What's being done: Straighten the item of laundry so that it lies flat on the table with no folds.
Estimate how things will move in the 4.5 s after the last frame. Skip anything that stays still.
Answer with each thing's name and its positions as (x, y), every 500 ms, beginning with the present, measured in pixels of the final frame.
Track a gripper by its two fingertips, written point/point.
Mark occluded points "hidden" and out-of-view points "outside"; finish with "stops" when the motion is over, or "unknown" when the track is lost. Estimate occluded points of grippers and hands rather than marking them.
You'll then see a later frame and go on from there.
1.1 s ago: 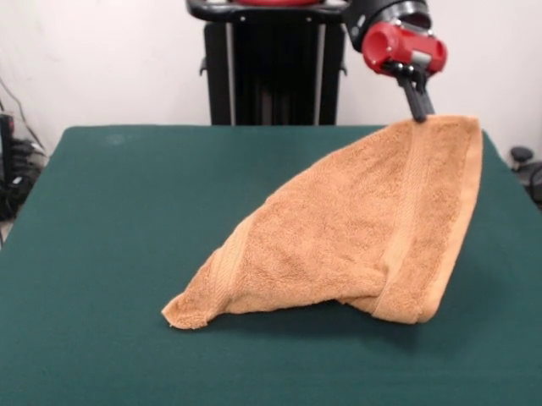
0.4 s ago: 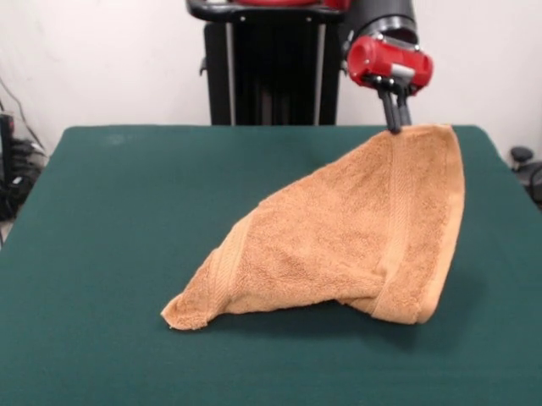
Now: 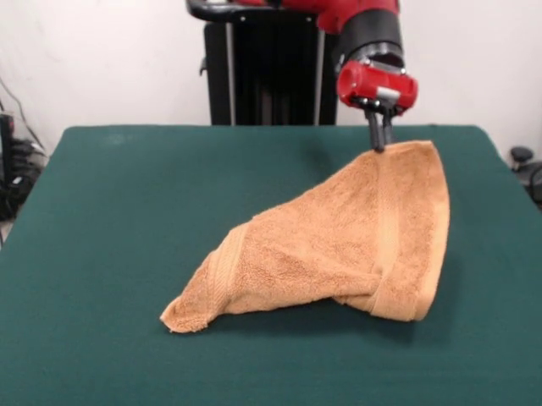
orange towel: (334, 241) (320, 247) (311, 252) (308, 250) (309, 247) (313, 244) (315, 243) (317, 240) (321, 235) (326, 230)
gripper: (388, 150)/(388, 150) (369, 167)/(369, 167) (357, 174)/(357, 174) (353, 174)/(353, 174) (353, 167)/(353, 167) (365, 158)/(365, 158) (374, 161)/(374, 161) (378, 175)/(378, 175) (387, 175)/(387, 175) (392, 172)/(392, 172)

